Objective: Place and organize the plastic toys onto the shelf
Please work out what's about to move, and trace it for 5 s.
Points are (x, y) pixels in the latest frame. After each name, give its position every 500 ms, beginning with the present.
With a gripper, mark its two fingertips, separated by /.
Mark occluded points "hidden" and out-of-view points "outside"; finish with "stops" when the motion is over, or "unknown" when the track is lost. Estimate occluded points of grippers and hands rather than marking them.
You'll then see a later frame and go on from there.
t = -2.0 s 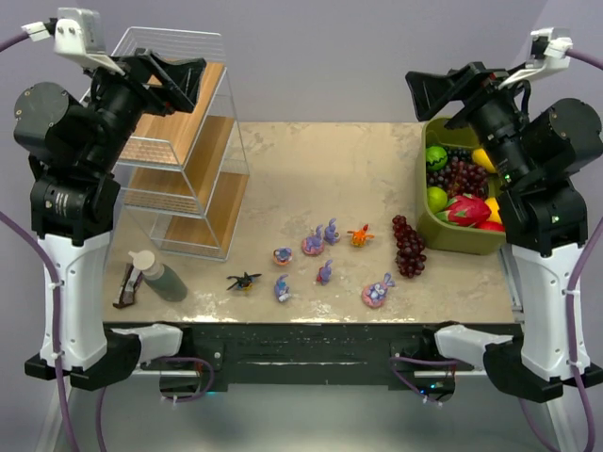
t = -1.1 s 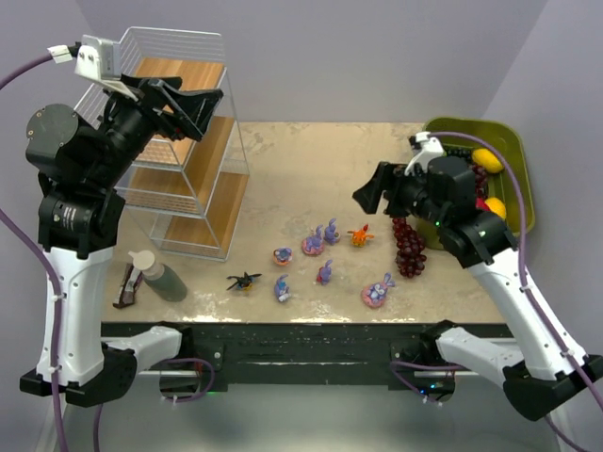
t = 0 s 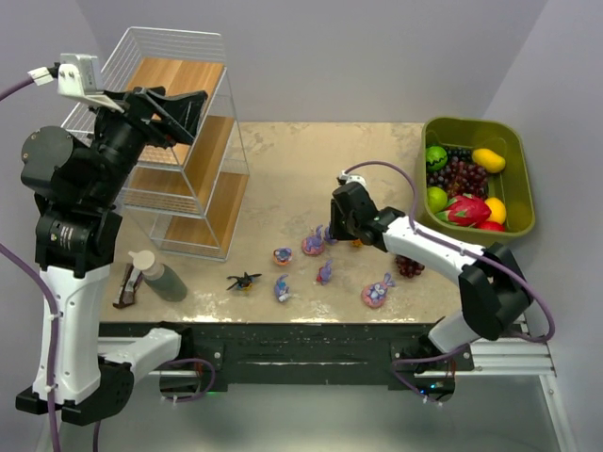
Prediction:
purple bunny on pink donut: (313, 243) (313, 243) (313, 243) (313, 243) (313, 243) hidden hidden (316, 242) (316, 222) (318, 183) hidden
robot's left gripper: (162, 89)/(201, 92) (173, 90)/(210, 94) (270, 123)/(301, 132) (306, 188)/(330, 193) (305, 233)/(325, 238) (310, 234)/(322, 237) (306, 233)/(320, 236) (311, 228)/(318, 229) (311, 225)/(311, 225) (298, 150)/(299, 150) (247, 96)/(248, 96)
robot's right gripper: (331, 231)/(337, 231) (328, 228)/(340, 228) (331, 203)/(355, 206) (372, 203)/(395, 211) (378, 214)/(401, 223) (383, 215)/(407, 224) (386, 217)/(410, 226) (385, 218)/(410, 226) (386, 217)/(410, 226) (384, 215)/(408, 224) (380, 211)/(404, 220)

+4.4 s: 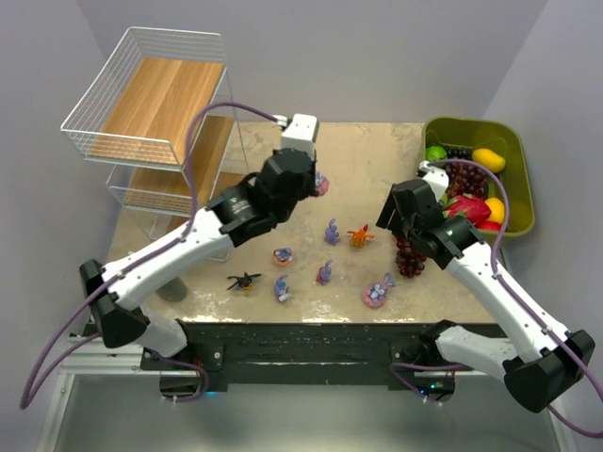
purple bunny on pink donut: (318, 183) hidden hidden hidden (183, 78) (195, 76) stops
robot's left gripper: (307, 166)/(308, 166) (258, 101)/(258, 101) (196, 71)/(196, 71) (180, 59)/(181, 60) (167, 60)/(168, 60) (184, 56)/(185, 57) (184, 54)/(195, 56) (175, 52)/(205, 56) (150, 45)/(195, 50) (143, 79)/(192, 82) (225, 108)/(254, 138)
robot's right gripper: (384, 216)/(409, 224) (381, 212)/(405, 220) (376, 211)/(400, 219) (376, 211)/(399, 218) (373, 211)/(397, 218) (372, 209)/(395, 216) (371, 209)/(394, 216) (370, 208)/(394, 215) (368, 209)/(393, 216) (366, 204)/(394, 212) (367, 200)/(395, 207)

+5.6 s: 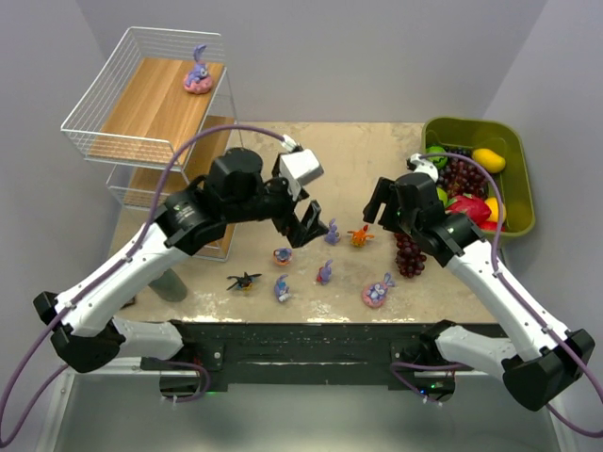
purple bunny in orange-rimmed cup: (283, 256) hidden (283, 256) (283, 256) (283, 256) (283, 254) (291, 217) (274, 171) (238, 143) (226, 134) (237, 146)
robot's left gripper: (306, 197)/(325, 229) (281, 236)/(294, 255) (277, 240)/(285, 250) (278, 245)/(284, 254) (278, 250)/(284, 259) (277, 249)/(277, 249) (288, 210)/(288, 210) (263, 165)/(263, 165) (219, 142)/(219, 142) (205, 136)/(205, 136) (217, 148)/(217, 148)
robot's right gripper: (366, 210)/(393, 218) (365, 212)/(392, 219) (366, 215)/(393, 223) (368, 220)/(395, 227) (368, 219)/(395, 227) (369, 219)/(396, 226) (369, 219)/(397, 226) (367, 219)/(395, 225) (354, 216)/(381, 219) (300, 163)/(322, 142) (239, 165)/(255, 124)

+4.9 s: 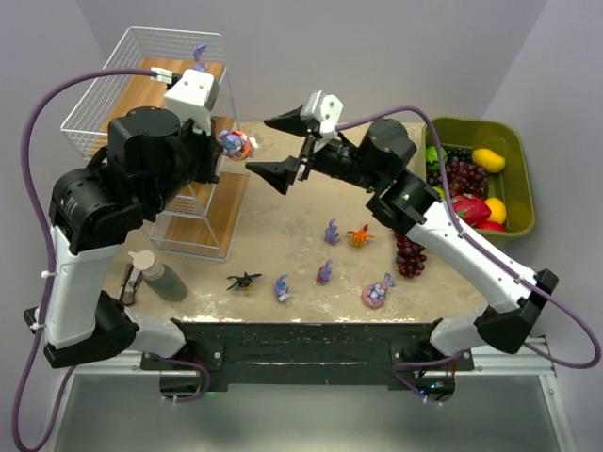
purple bunny in orange-rimmed cup: (236, 145) (238, 150) (239, 154) (237, 151) (234, 144) (204, 126) (192, 105) (189, 96) (187, 95) stops
robot's left gripper: (216, 146)/(216, 146) (220, 156)/(221, 156) (220, 157)/(220, 157) (220, 155)/(220, 155) (190, 145)/(231, 157) (114, 149)/(164, 148) (78, 184)/(126, 171) (83, 190)/(130, 176) (94, 188)/(142, 174) (89, 189)/(137, 173) (86, 189)/(135, 174)
robot's right gripper: (246, 164)/(263, 123) (217, 175)/(232, 136) (225, 165)/(245, 128) (227, 160)/(239, 139) (221, 158)/(233, 138) (193, 136)/(206, 116) (178, 118)/(188, 103) (174, 106)/(184, 92) (173, 102)/(184, 92) (169, 100)/(182, 91) (167, 101)/(180, 91)

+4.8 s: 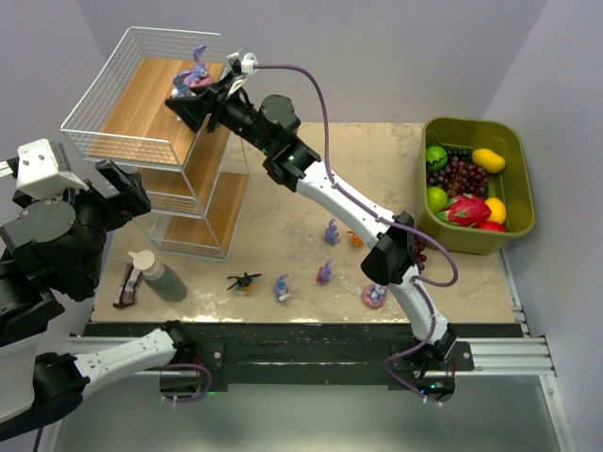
robot's left gripper: (87, 189)/(136, 173) (85, 189)/(134, 174) (85, 190)/(134, 174) (84, 190)/(134, 174) (84, 187)/(134, 172) (104, 182)/(152, 172) (216, 212)/(250, 222) (265, 262)/(286, 272) (270, 271)/(287, 278) (270, 278)/(285, 283) (276, 278)/(282, 280)
robot's right gripper: (167, 101)/(180, 92) (165, 102)/(181, 89) (163, 103)/(182, 88) (164, 105)/(184, 89) (173, 101)/(196, 83) (227, 139)/(252, 120) (282, 218)/(305, 206) (327, 214)/(354, 214) (337, 219)/(364, 221) stops

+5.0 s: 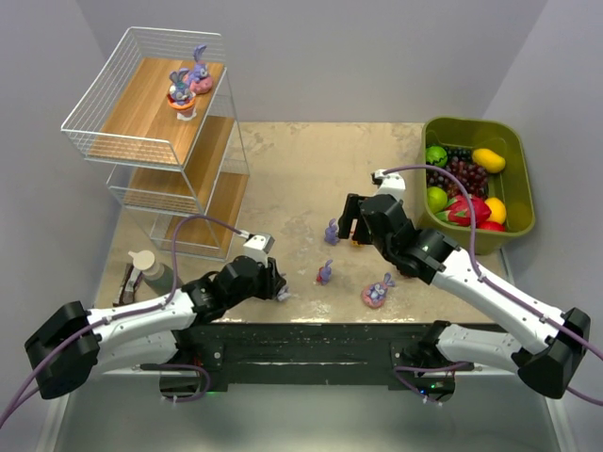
purple bunny with white cake: (282, 289) (288, 248) (285, 207) (240, 174) (206, 143) (208, 126) (210, 123) (196, 124) (188, 125) (188, 125) (182, 126)
robot's left gripper: (275, 278)/(283, 280) (280, 261)/(282, 262) (280, 190)/(282, 190) (242, 162)/(244, 162) (178, 129)/(181, 129) (209, 110)/(212, 111) (203, 106)/(206, 106) (186, 109)/(189, 109) (176, 110)/(179, 110) (177, 111)/(180, 111) (171, 111)/(174, 111)
robot's right gripper: (340, 220)/(367, 222) (344, 220)/(371, 223) (343, 214)/(371, 216) (339, 206)/(366, 207) (340, 212)/(367, 213) (343, 212)/(370, 213) (342, 213)/(369, 214) (339, 215)/(366, 215) (331, 220)/(357, 219) (321, 221)/(347, 219) (317, 219)/(342, 215)

